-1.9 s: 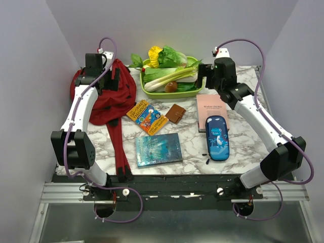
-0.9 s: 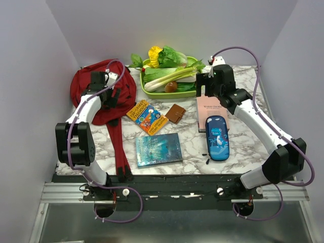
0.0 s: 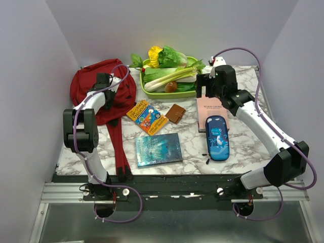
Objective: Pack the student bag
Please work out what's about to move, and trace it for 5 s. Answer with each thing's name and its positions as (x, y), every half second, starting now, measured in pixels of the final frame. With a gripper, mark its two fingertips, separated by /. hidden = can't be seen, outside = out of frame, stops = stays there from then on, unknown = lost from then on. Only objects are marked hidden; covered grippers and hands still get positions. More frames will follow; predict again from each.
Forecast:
red backpack: (103, 94) (104, 92) (115, 94) (122, 104) (129, 115) (132, 116) (135, 117) (140, 120) (142, 126) stops
robot's left gripper: (103, 104)/(107, 105) (104, 95)/(104, 95) (110, 84)/(110, 84) (134, 112)/(135, 116) (134, 105)/(140, 114) (141, 112)/(145, 118) (147, 116)/(147, 116) (159, 111)/(160, 113) (143, 100)/(152, 110) (132, 101)/(143, 108) (141, 112)/(143, 114)
robot's right gripper: (197, 89)/(214, 86) (196, 88)/(212, 85) (193, 92)/(208, 89) (190, 99)/(204, 95) (181, 100)/(194, 95) (180, 102)/(192, 96) (182, 103)/(194, 98) (182, 106)/(195, 100) (182, 105)/(195, 99) (185, 108)/(197, 103) (186, 108)/(199, 103)

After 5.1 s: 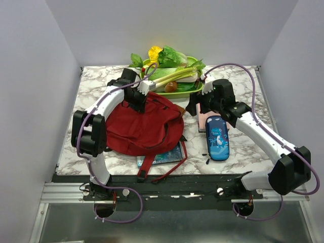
red backpack: (143, 126) (150, 132) stops
robot's left gripper: (144, 112)/(144, 112) (151, 116)/(152, 116) (152, 109)/(154, 116) (150, 89)/(158, 100) (138, 100)/(145, 111) (146, 105)/(147, 119) (152, 104)/(150, 115) (155, 112)/(153, 117) (155, 110)/(153, 116) (153, 111)/(153, 111) (152, 113)/(152, 113)
robot's right gripper: (186, 108)/(199, 103) (182, 103)/(195, 98) (174, 107)/(185, 102) (179, 108)/(190, 102) (182, 112)/(193, 106) (178, 114)/(188, 109) (173, 111)/(184, 106) (172, 112)/(181, 107) (171, 114)/(180, 110) stops

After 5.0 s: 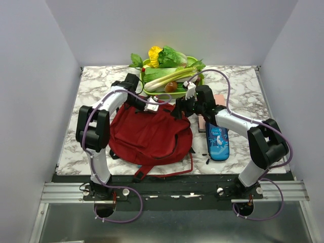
red backpack: (150, 132) (150, 132) (149, 132) (149, 132) (149, 132) (151, 133) (151, 135) (151, 136) (151, 136) (146, 133) (131, 126)
robot's left gripper: (152, 113)/(152, 113) (151, 116)/(151, 116) (150, 119)/(150, 119) (149, 121)/(149, 121) (144, 134)/(144, 134) (136, 145)/(136, 145) (145, 116)/(147, 127) (152, 112)/(156, 122) (148, 114)/(151, 120) (141, 104)/(141, 104) (122, 102)/(122, 102)
robot's right gripper: (170, 114)/(179, 109) (163, 115)/(172, 111) (161, 116)/(168, 113) (160, 111)/(161, 111) (162, 111)/(162, 111) (165, 112)/(165, 112) (164, 115)/(164, 115) (165, 115)/(165, 115) (166, 118)/(166, 118) (166, 114)/(174, 110) (176, 103)/(186, 103)

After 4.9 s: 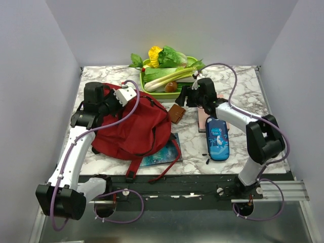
red backpack: (132, 125) (131, 134) (131, 135) (131, 135) (132, 134) (133, 133) (133, 133) (133, 132) (132, 132) (134, 133) (135, 133)
brown leather wallet: (175, 113) (175, 113) (175, 114) (174, 115) (172, 106) (157, 105) (140, 115) (134, 118) (131, 120) (132, 120) (134, 119)
robot's left gripper: (122, 102)/(122, 102) (123, 109)/(123, 109) (123, 108)/(123, 108) (124, 108)/(124, 108) (128, 107)/(128, 107) (130, 105)/(130, 105) (130, 105)/(130, 105) (130, 106)/(130, 106) (131, 107)/(131, 107) (134, 108)/(134, 108) (137, 109)/(137, 109)
robot's right gripper: (176, 101)/(186, 101) (178, 111)/(189, 113) (178, 109)/(185, 111) (183, 112)/(183, 112) (186, 98)/(186, 98) (164, 95)/(164, 95) (147, 107)/(147, 107) (140, 109)/(140, 109) (135, 115)/(135, 115) (133, 106)/(137, 107) (144, 118)/(147, 119)

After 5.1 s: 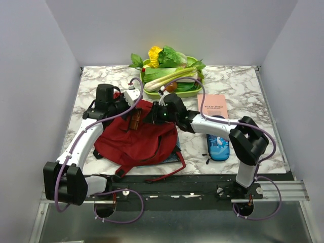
robot's left gripper: (137, 109)/(137, 109) (137, 109)/(137, 109) (138, 108)/(138, 108) (138, 108)/(138, 108) (138, 108)/(138, 108) (139, 108)/(141, 111) (120, 97)/(132, 107) (114, 109)/(125, 119) (111, 103)/(122, 113) (105, 97)/(118, 106) (116, 122)/(124, 135)
robot's right gripper: (143, 121)/(144, 121) (136, 120)/(136, 120) (137, 123)/(139, 123) (140, 123)/(140, 123) (133, 120)/(133, 120) (138, 125)/(143, 125) (140, 118)/(146, 116) (124, 121)/(129, 116) (122, 132)/(126, 126) (125, 130)/(125, 130) (128, 122)/(128, 122)

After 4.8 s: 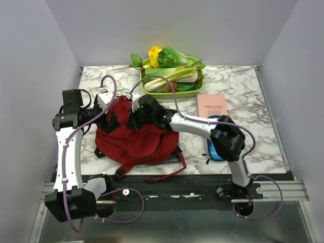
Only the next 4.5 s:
robot's left gripper: (111, 112)/(121, 124) (123, 125)/(130, 138) (127, 127)/(132, 137) (131, 133)/(131, 134) (131, 130)/(131, 130) (131, 130)/(131, 130) (130, 134)/(130, 134) (130, 123)/(133, 131) (141, 115)/(146, 124) (141, 111)/(141, 111)
robot's right gripper: (127, 125)/(127, 125) (127, 124)/(127, 124) (128, 124)/(128, 124) (128, 122)/(128, 122) (133, 115)/(133, 115) (136, 109)/(136, 109) (149, 94)/(149, 94) (160, 101)/(166, 99) (175, 119)/(181, 118) (171, 121)/(171, 121)

